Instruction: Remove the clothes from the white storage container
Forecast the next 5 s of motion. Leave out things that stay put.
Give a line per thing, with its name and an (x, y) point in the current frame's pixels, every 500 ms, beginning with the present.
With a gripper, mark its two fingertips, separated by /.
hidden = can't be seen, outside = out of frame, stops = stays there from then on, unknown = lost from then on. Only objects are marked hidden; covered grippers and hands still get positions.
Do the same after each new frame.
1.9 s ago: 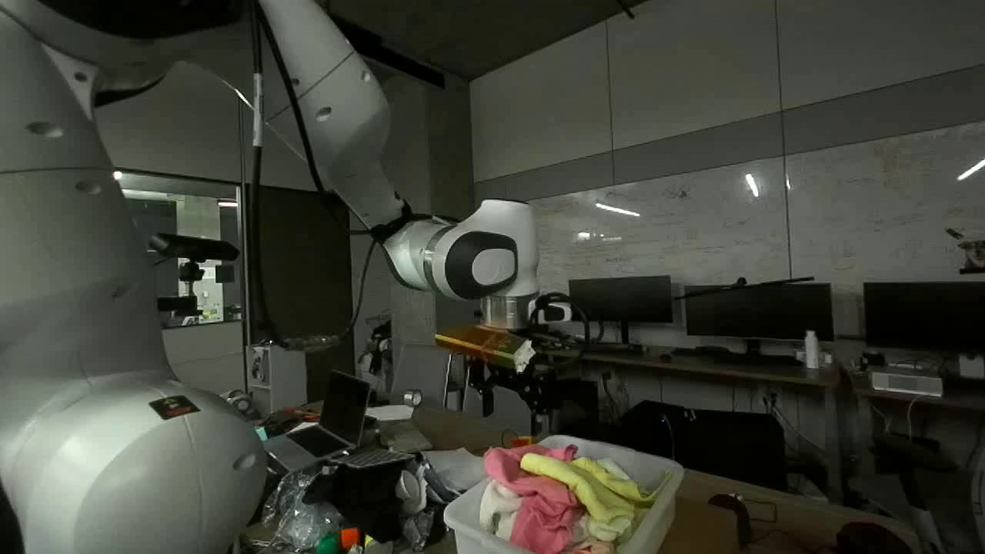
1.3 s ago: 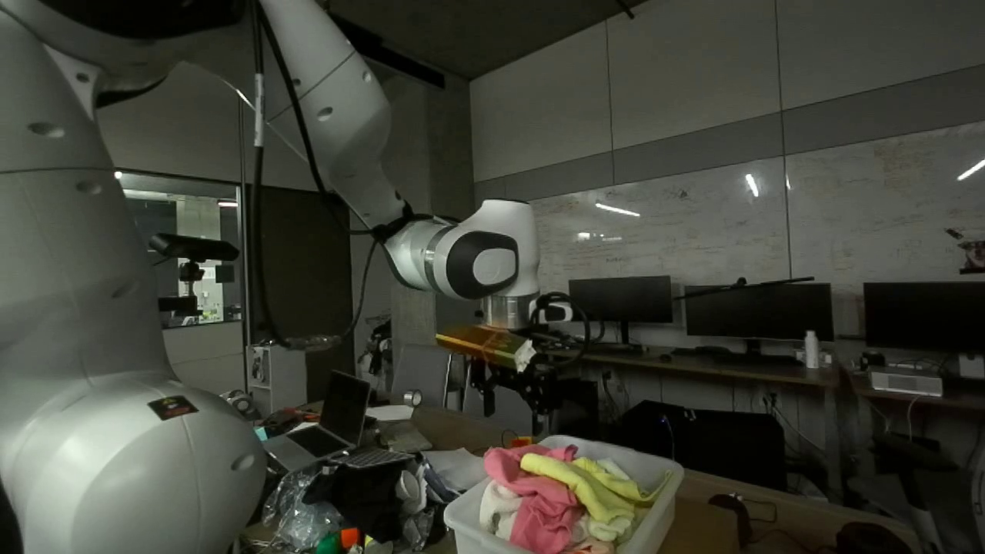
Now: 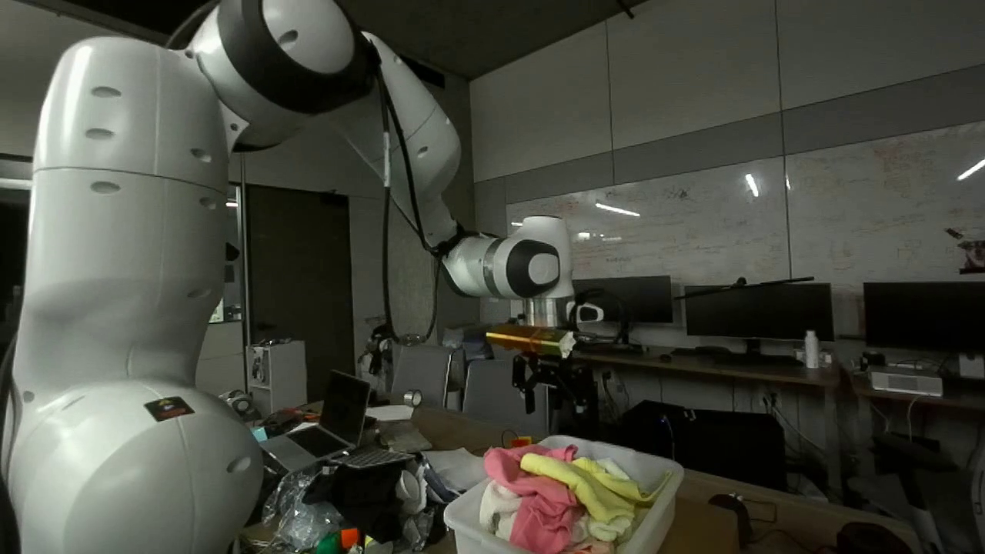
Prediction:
yellow towel: (594, 492) (594, 492) (595, 497) (596, 502) (597, 506) (602, 506) (605, 502) (603, 480) (605, 427) (596, 392) (586, 359)
pink cloth: (536, 494) (536, 494) (535, 496) (533, 497) (532, 499) (536, 494) (536, 490) (538, 474) (540, 405) (521, 344) (499, 285)
white towel: (520, 509) (520, 509) (520, 511) (520, 514) (520, 516) (522, 515) (523, 513) (526, 507) (536, 465) (531, 419) (525, 374)
gripper: (576, 424)/(533, 413) (594, 460)/(550, 447) (602, 482)/(556, 468) (599, 509)/(553, 492) (599, 522)/(554, 505) (587, 521)/(565, 512) (582, 512)/(570, 507) (585, 473)/(572, 469) (582, 385)/(570, 383) (569, 307)/(558, 306) (546, 258)/(536, 257)

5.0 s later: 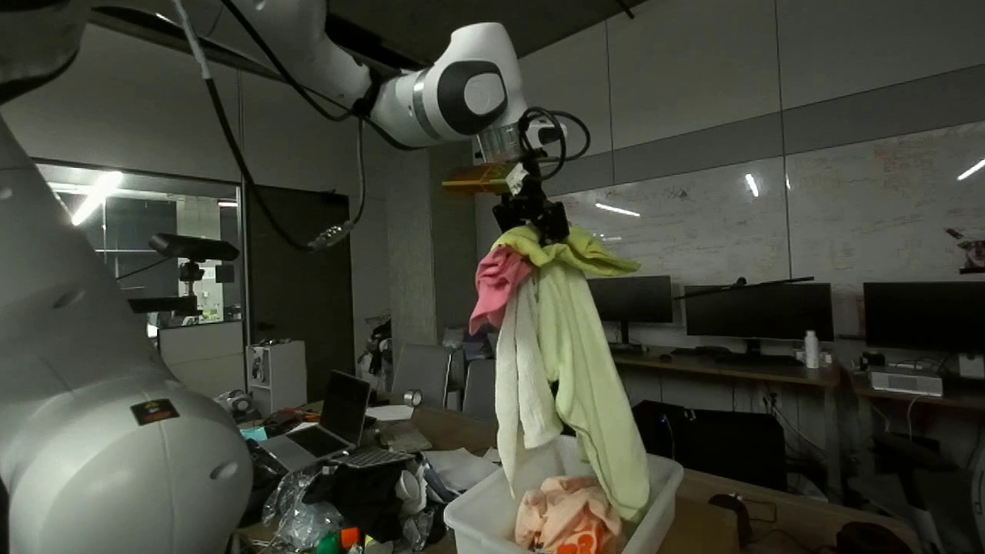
yellow towel: (586, 359) (527, 349) (479, 372) (470, 383) (461, 382) (426, 369) (429, 482) (434, 540) stops
pink cloth: (499, 285) (443, 276) (404, 310) (400, 323) (395, 329) (390, 329) (394, 467) (396, 536) stops
white towel: (525, 374) (465, 371) (421, 397) (412, 409) (406, 408) (391, 403) (404, 483) (413, 523) stops
gripper: (546, 258)/(536, 257) (491, 252)/(481, 252) (442, 287)/(432, 288) (434, 304)/(424, 305) (425, 309)/(415, 310) (413, 304)/(404, 305) (442, 306)/(415, 309) (479, 320)/(443, 323) (523, 369)/(485, 368) (545, 409)/(507, 398) (572, 451)/(535, 436)

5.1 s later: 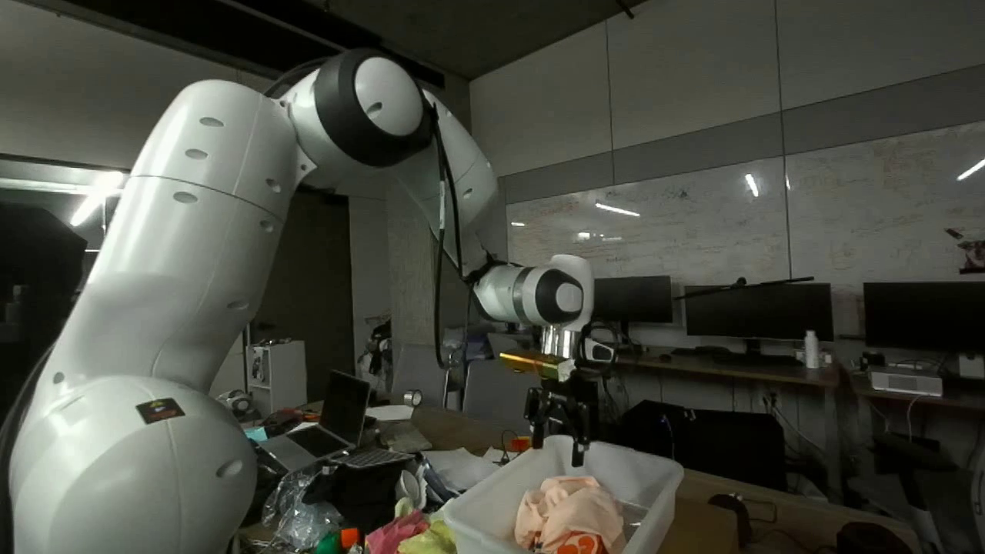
peach printed shirt: (569, 523) (569, 523) (569, 525) (572, 525) (573, 522) (575, 510) (582, 448) (550, 407) (518, 366) (476, 373) (439, 388)
gripper: (577, 464)/(540, 449) (595, 507)/(556, 489) (606, 515)/(566, 496) (602, 523)/(572, 508) (591, 515)/(583, 512) (585, 489)/(581, 487) (589, 406)/(585, 404) (566, 325)/(562, 323) (524, 306)/(520, 304) (470, 323)/(466, 323) (438, 338)/(434, 338)

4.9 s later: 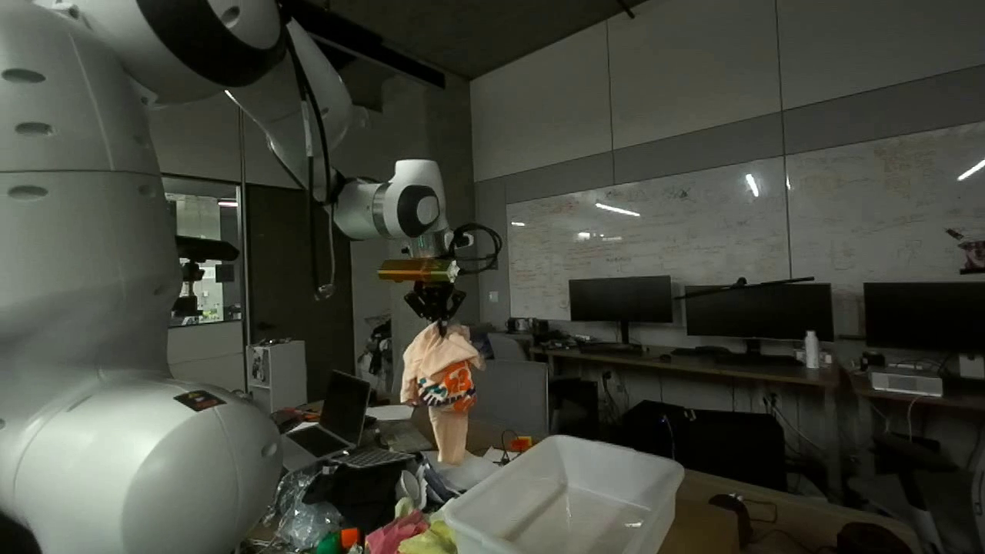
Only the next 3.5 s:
peach printed shirt: (443, 385) (429, 402) (420, 497) (417, 539) stops
gripper: (443, 334)/(439, 334) (430, 347)/(426, 347) (435, 350)/(420, 352) (463, 344)/(427, 349) (504, 350)/(467, 357) (534, 366)/(493, 370) (548, 376)/(506, 369) (558, 378)/(514, 366)

